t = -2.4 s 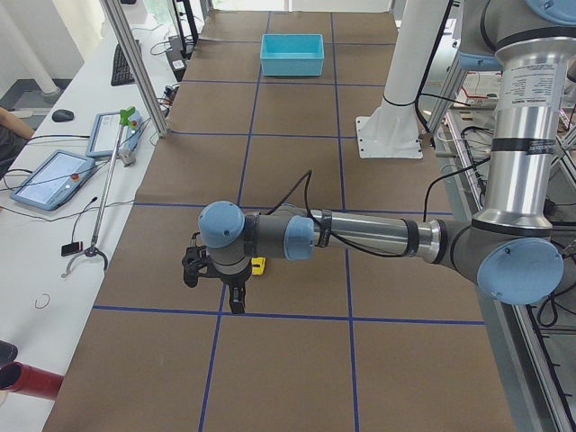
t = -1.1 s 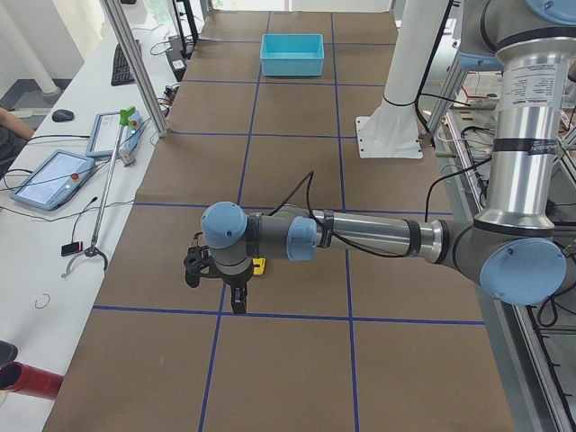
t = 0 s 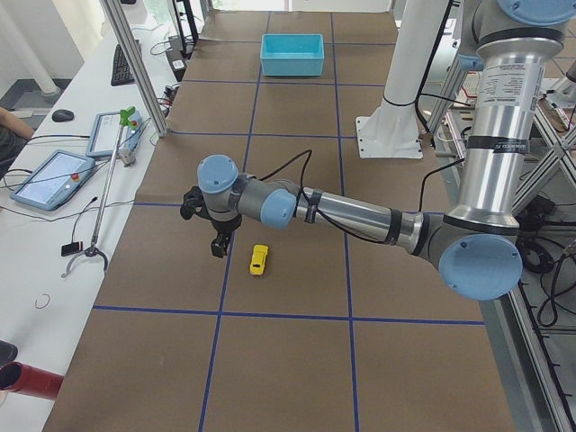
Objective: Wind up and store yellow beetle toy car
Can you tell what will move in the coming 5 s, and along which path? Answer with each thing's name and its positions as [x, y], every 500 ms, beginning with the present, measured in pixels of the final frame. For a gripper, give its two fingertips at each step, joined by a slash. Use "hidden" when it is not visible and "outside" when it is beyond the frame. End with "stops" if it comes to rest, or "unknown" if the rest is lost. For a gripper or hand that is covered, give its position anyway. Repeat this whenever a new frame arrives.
robot's left gripper: [224, 256]/[236, 229] [245, 211]/[263, 193] [243, 217]/[269, 212] [248, 206]/[274, 204] [248, 216]/[273, 218] [250, 238]/[275, 239] [248, 247]/[273, 249] [249, 247]/[273, 249] [251, 250]/[274, 252] [252, 254]/[274, 255] [255, 256]/[270, 257]

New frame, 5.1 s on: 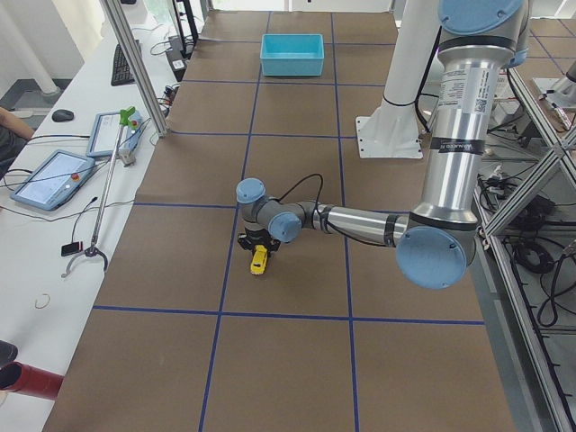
yellow beetle toy car: [259, 259] [262, 254] [266, 256] [271, 259] [274, 263] [276, 269] [278, 275] [281, 281] [282, 286] [283, 291] [284, 294]
robot's left gripper: [255, 255]/[269, 256] [257, 248]/[271, 249] [265, 250]/[279, 250] [268, 251]/[282, 251] [270, 257]/[283, 258] [271, 263]/[285, 263] [275, 269]/[289, 269] [277, 274]/[291, 274] [278, 278]/[292, 279] [279, 283]/[293, 283] [279, 285]/[293, 285]

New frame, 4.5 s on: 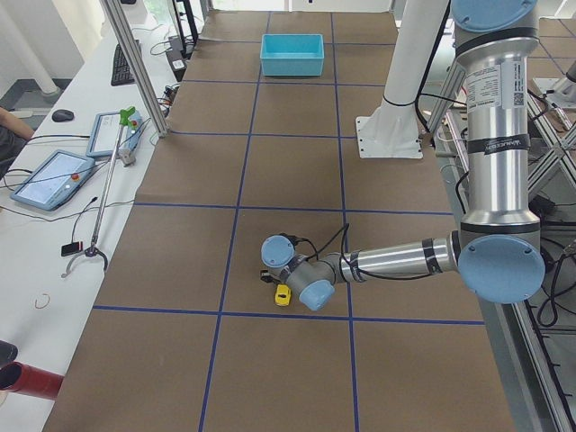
yellow beetle toy car: [284, 292] [284, 294] [285, 297] [286, 301] [286, 304] [287, 306] [288, 305] [294, 265] [302, 219] [311, 163] [315, 141]
robot's left gripper: [279, 283]/[293, 283] [279, 285]/[293, 285] [280, 289]/[294, 289] [281, 292]/[295, 292] [282, 295]/[296, 295] [282, 297]/[296, 297] [282, 298]/[297, 299] [272, 295]/[299, 297] [270, 294]/[297, 296] [268, 294]/[295, 295] [262, 284]/[289, 282]

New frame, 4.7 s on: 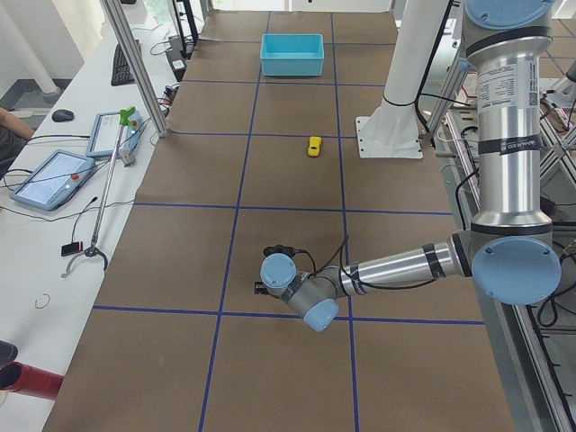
yellow beetle toy car: [314, 146] [315, 138] [316, 131] stops
robot's left gripper: [266, 292]/[294, 292] [257, 282]/[285, 279] [238, 270]/[264, 261] [220, 263]/[243, 247] [211, 280]/[228, 254] [227, 294]/[236, 264] [249, 306]/[253, 275] [256, 316]/[258, 283] [260, 316]/[261, 283] [265, 323]/[265, 289] [270, 330]/[268, 296]
robot's right gripper: [309, 6]/outside [308, 6]/outside [304, 3]/outside [293, 1]/outside [278, 7]/outside [266, 18]/[259, 10] [266, 32]/[254, 26] [274, 46]/[257, 43] [287, 65]/[267, 65] [298, 86]/[280, 91] [303, 99]/[284, 105]

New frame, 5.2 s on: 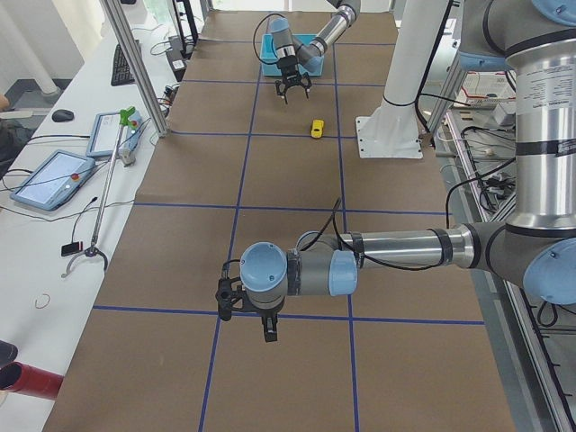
robot's right gripper: [306, 104]/[287, 109] [317, 116]/[299, 120] [318, 119]/[300, 121] [323, 117]/[303, 118] [334, 119]/[315, 122] [323, 117]/[304, 118] [326, 123]/[307, 123] [324, 125]/[305, 124] [331, 130]/[313, 129] [321, 128]/[305, 126] [319, 130]/[308, 129]

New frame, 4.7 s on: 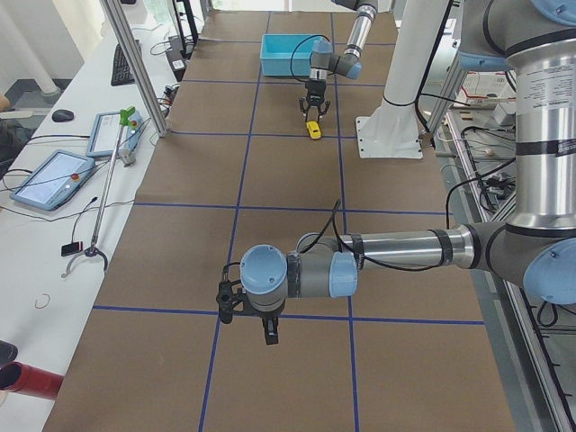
yellow beetle toy car: [313, 130] [314, 132] [316, 134] [316, 134] [306, 120] [290, 96] [275, 74] [278, 59] [280, 45] [282, 42] [282, 49]
robot's left gripper: [271, 334]/[269, 299] [271, 334]/[269, 299] [272, 336]/[269, 301] [272, 336]/[269, 301] [272, 337]/[269, 302] [272, 337]/[269, 302] [272, 337]/[269, 302] [273, 341]/[269, 306] [273, 344]/[269, 308] [272, 354]/[266, 317] [275, 364]/[267, 325]
robot's right gripper: [317, 128]/[305, 127] [320, 131]/[308, 130] [323, 131]/[307, 129] [323, 134]/[306, 132] [317, 135]/[304, 134] [295, 115]/[285, 114] [279, 74]/[270, 73] [283, 47]/[274, 45] [288, 39]/[280, 37] [281, 42]/[273, 40] [282, 43]/[271, 40]

